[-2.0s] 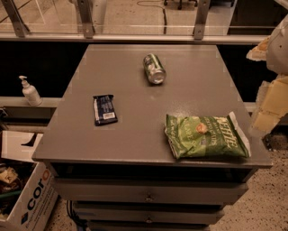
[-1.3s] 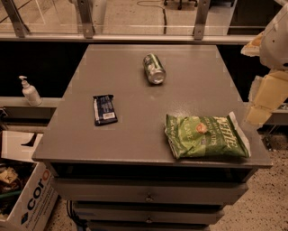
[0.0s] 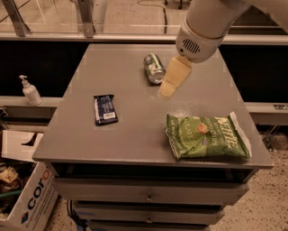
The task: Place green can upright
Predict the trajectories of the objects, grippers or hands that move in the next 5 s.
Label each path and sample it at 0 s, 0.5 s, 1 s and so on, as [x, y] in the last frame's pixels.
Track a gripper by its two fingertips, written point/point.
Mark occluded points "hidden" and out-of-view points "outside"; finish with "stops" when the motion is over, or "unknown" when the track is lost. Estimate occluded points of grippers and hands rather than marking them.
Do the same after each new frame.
robot gripper: [162, 98]/[185, 49] [156, 93]/[184, 48] [151, 88]/[183, 47] [144, 80]/[183, 47] [134, 67]/[185, 47] [124, 63]/[177, 46] [117, 61]/[171, 46] [117, 61]/[169, 49] [119, 63]/[168, 52] [120, 63]/[168, 55] [121, 62]/[170, 56]

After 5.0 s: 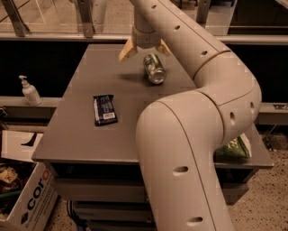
green can: [154, 69] [154, 69] [154, 69] [154, 69] [155, 69] [155, 69] [157, 67] [154, 61] [149, 58] [141, 52] [135, 48]
robot gripper: [121, 62]/[170, 56] [121, 61]/[170, 56] [123, 63]/[171, 57] [127, 65]/[172, 59] [134, 67]/[169, 62] [141, 70]/[166, 65] [145, 69]/[167, 64] [142, 64]/[164, 58] [136, 60]/[157, 52] [128, 53]/[143, 43] [123, 50]/[135, 37]

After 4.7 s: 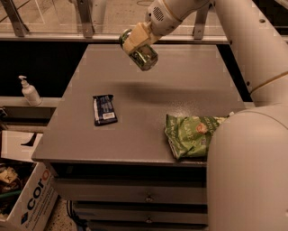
green can: [139, 50] [134, 47] [129, 44] [126, 44] [126, 46] [127, 47] [126, 48] [128, 50] [136, 58] [142, 68] [145, 74]
robot gripper: [125, 51]/[139, 40] [122, 49]/[133, 36] [119, 47]/[128, 32] [115, 48]/[125, 32] [117, 51]/[126, 32] [118, 55]/[126, 32] [119, 57]/[125, 32] [122, 60]/[127, 34] [128, 66]/[134, 43] [134, 74]/[140, 53] [138, 80]/[144, 59]

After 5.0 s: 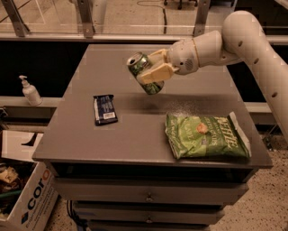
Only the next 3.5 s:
green can: [145, 74] [150, 77] [153, 80] [155, 83] [158, 84] [162, 85] stops
robot gripper: [138, 80]/[144, 59] [143, 83]/[150, 62] [147, 86]/[154, 65] [150, 89]/[157, 68] [153, 91]/[161, 70] [157, 92]/[166, 71] [165, 97]/[170, 65] [172, 101]/[172, 60]

